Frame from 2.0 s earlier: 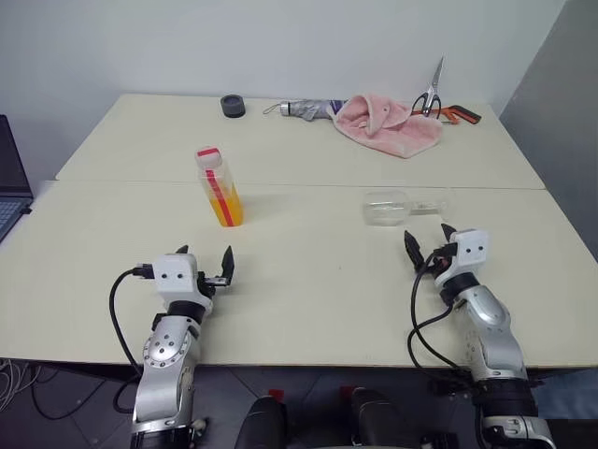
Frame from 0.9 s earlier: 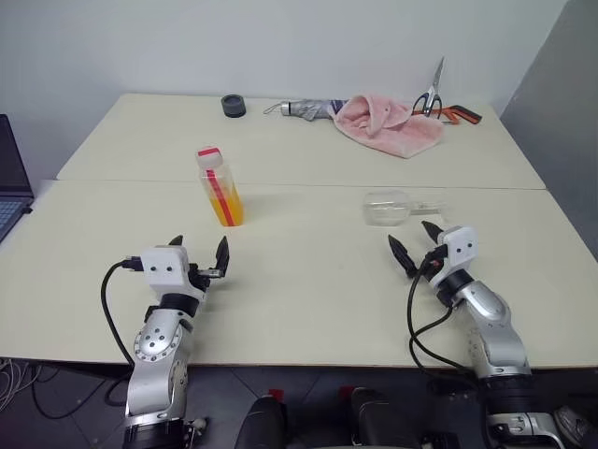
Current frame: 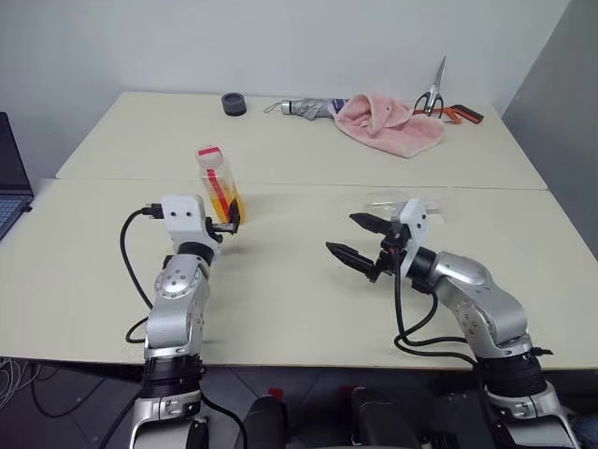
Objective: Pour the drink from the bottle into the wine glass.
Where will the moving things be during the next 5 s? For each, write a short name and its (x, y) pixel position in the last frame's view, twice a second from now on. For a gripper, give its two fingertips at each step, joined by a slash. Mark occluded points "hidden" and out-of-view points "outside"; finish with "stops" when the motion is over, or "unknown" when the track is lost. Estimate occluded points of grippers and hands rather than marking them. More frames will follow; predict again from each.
clear bottle of orange drink: (221, 191) (221, 191) (221, 191) (221, 191) (221, 191) (221, 191) (223, 191) (259, 201) (297, 220) (333, 239) (342, 243)
white bottle cap with red stripe: (209, 156) (209, 156) (209, 156) (209, 156) (209, 156) (209, 156) (216, 155) (254, 168) (297, 190) (337, 212) (348, 216)
left gripper: (192, 198)/(235, 198) (197, 183)/(240, 183) (194, 173)/(237, 172) (198, 169)/(240, 168) (201, 167)/(243, 166) (206, 166)/(237, 166) (208, 166)/(234, 166) (251, 176)/(275, 181) (299, 194)/(315, 209) (343, 214)/(352, 238) (354, 217)/(362, 242)
right gripper: (325, 243)/(349, 215) (313, 247)/(334, 213) (310, 246)/(330, 211) (308, 245)/(328, 210) (307, 245)/(328, 210) (307, 245)/(328, 210) (307, 245)/(328, 210) (330, 239)/(353, 203) (334, 239)/(358, 202) (326, 233)/(351, 194) (326, 217)/(340, 196)

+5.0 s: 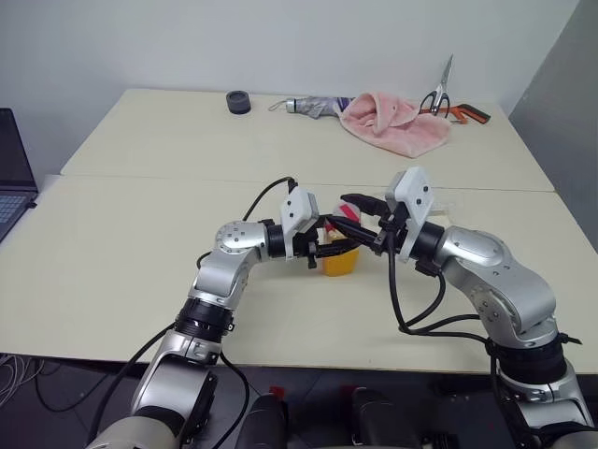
white bottle cap with red stripe: (348, 216) (350, 218) (345, 209) (349, 208) (351, 209) (349, 209) (343, 202) (342, 205) stops
right gripper: (326, 217)/(340, 196) (335, 228)/(335, 202) (333, 236)/(358, 195) (333, 215)/(355, 191) (333, 206)/(351, 190) (337, 215)/(343, 189) (323, 213)/(353, 185) (321, 203)/(342, 186) (333, 216)/(345, 191) (346, 225)/(359, 187) (341, 220)/(361, 182)

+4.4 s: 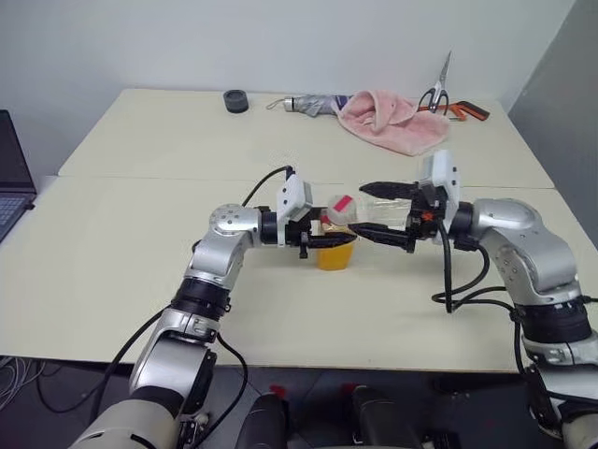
right gripper: (348, 225)/(359, 188) (342, 221)/(360, 183) (336, 216)/(362, 178) (332, 214)/(362, 175) (329, 216)/(358, 177) (326, 218)/(354, 178) (325, 214)/(354, 176) (328, 213)/(357, 177) (332, 216)/(361, 181) stops

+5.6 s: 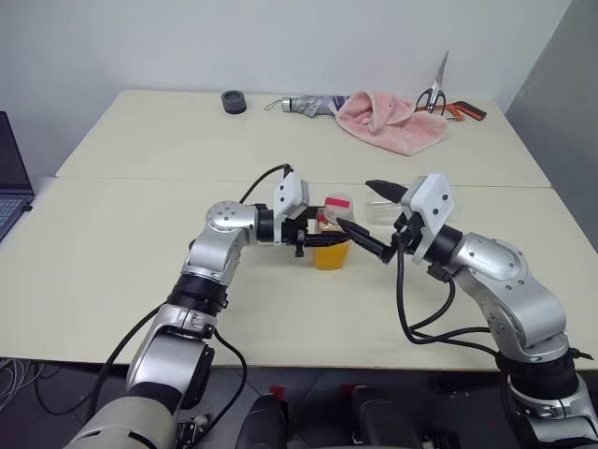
clear bottle of orange drink: (333, 236) (332, 236) (332, 236) (333, 236) (334, 236) (335, 237) (335, 239) (335, 239) (334, 239) (332, 239) (286, 214)
white bottle cap with red stripe: (338, 207) (337, 207) (337, 207) (338, 207) (339, 206) (339, 206) (339, 208) (338, 207) (363, 187) (445, 262) (433, 266)
left gripper: (345, 210)/(351, 237) (345, 210)/(351, 237) (345, 210)/(352, 237) (345, 210)/(353, 237) (346, 210)/(353, 237) (347, 210)/(354, 237) (348, 213)/(355, 239) (348, 213)/(355, 239) (347, 214)/(354, 240) (344, 214)/(351, 239) (289, 188)/(304, 206)
right gripper: (336, 218)/(365, 182) (339, 218)/(367, 182) (340, 218)/(368, 182) (342, 220)/(370, 184) (345, 225)/(369, 188) (342, 227)/(365, 186) (323, 224)/(344, 183) (322, 214)/(334, 192) (347, 192)/(360, 174) (431, 261)/(448, 252) (407, 266)/(431, 244)

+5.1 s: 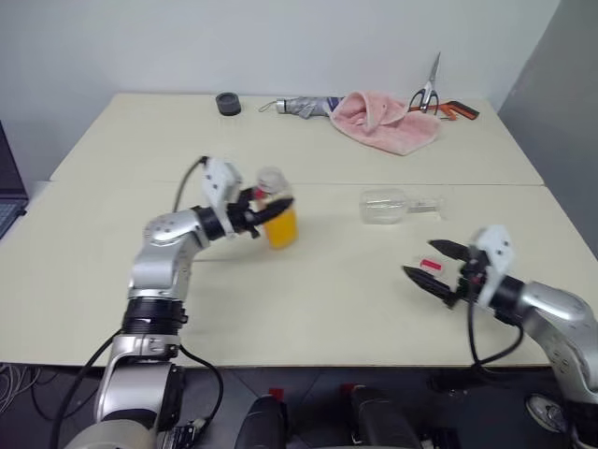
clear bottle of orange drink: (277, 210) (206, 188) (199, 184) (200, 184) (200, 185) (192, 187) (186, 189) (176, 191) (182, 189) (188, 188) (188, 188)
clear wine glass: (403, 206) (411, 208) (407, 207) (408, 207) (409, 207) (403, 206) (396, 204) (379, 195) (342, 190) (313, 186) (313, 186)
left gripper: (278, 182)/(294, 199) (193, 163)/(219, 169) (185, 167)/(214, 174) (175, 194)/(215, 203) (205, 227)/(239, 245) (274, 233)/(294, 271) (281, 234)/(300, 271) (262, 232)/(285, 264) (246, 222)/(272, 252) (234, 211)/(262, 240) (234, 196)/(263, 227)
right gripper: (402, 267)/(428, 242) (285, 254)/(304, 216) (288, 259)/(306, 220) (319, 265)/(339, 226) (378, 244)/(404, 206) (415, 228)/(432, 188) (411, 214)/(421, 181) (398, 198)/(400, 187) (348, 203)/(352, 196) (307, 211)/(316, 206) (299, 222)/(319, 211)

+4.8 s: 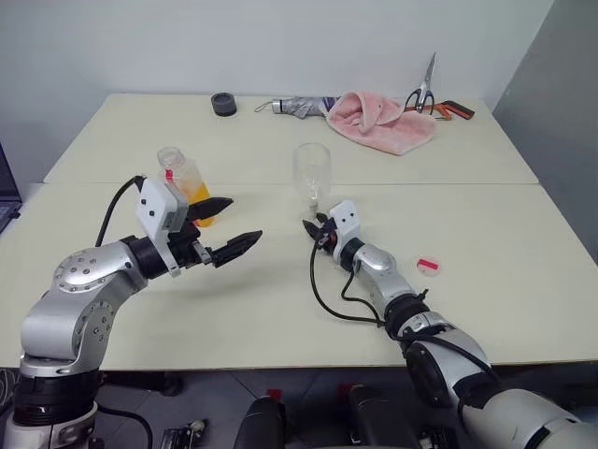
clear bottle of orange drink: (188, 188) (188, 188) (188, 188) (191, 186) (192, 186) (192, 185) (197, 183) (237, 157) (272, 134) (284, 128) (288, 123)
left gripper: (234, 200)/(263, 231) (234, 190)/(263, 222) (203, 232)/(236, 248) (165, 209)/(204, 218) (160, 188)/(200, 195) (169, 179)/(201, 186) (183, 172)/(207, 180) (230, 145)/(249, 160) (272, 118)/(287, 141) (285, 109)/(293, 137) (289, 105)/(292, 135)
right gripper: (303, 220)/(318, 212) (294, 226)/(321, 210) (315, 285)/(330, 252) (309, 281)/(324, 243) (301, 277)/(317, 238) (298, 274)/(313, 233) (299, 266)/(316, 224) (313, 227)/(338, 192) (323, 193)/(355, 160) (327, 192)/(358, 162) (327, 192)/(360, 164)

